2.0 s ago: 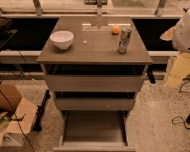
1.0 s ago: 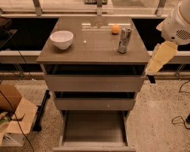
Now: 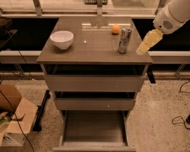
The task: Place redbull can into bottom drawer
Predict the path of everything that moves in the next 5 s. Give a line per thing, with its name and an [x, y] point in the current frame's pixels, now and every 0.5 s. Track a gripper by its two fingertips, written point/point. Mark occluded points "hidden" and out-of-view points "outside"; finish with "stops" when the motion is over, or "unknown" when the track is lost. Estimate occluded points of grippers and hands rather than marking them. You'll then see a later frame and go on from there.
redbull can: [125, 40] [125, 40] [125, 40] [124, 40] [123, 40] [123, 37] [122, 34] [117, 40] [115, 61] [113, 82] [112, 93]
yellow-fingered robot gripper: [139, 53]/[141, 47] [136, 53]/[138, 47] [129, 53]/[131, 45] [119, 49]/[121, 40] [115, 44]/[119, 37] [116, 40]/[119, 33] [116, 35]/[118, 29] [112, 42]/[114, 35] [110, 63]/[113, 55] [109, 84]/[111, 75] [108, 96]/[110, 86]

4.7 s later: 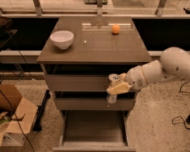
redbull can: [113, 88] [112, 96] [109, 100] [106, 106] [106, 112] [106, 117] [105, 120] [101, 123] [97, 127] [96, 129] [95, 132]
yellow-fingered robot gripper: [108, 91]/[110, 81] [107, 98]/[109, 89] [104, 102]/[105, 94] [102, 108]/[103, 101] [101, 113]/[103, 106] [102, 118]/[103, 112] [101, 120]/[102, 115] [97, 124]/[99, 118] [94, 127]/[96, 122] [92, 129]/[94, 124] [92, 132]/[94, 127]

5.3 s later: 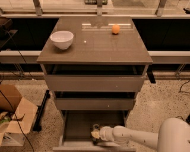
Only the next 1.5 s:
redbull can: [96, 134] [98, 133] [100, 133] [101, 133]
yellow-fingered robot gripper: [92, 134]/[95, 129] [92, 134]/[99, 129] [92, 135]/[102, 128] [93, 135]/[104, 127]

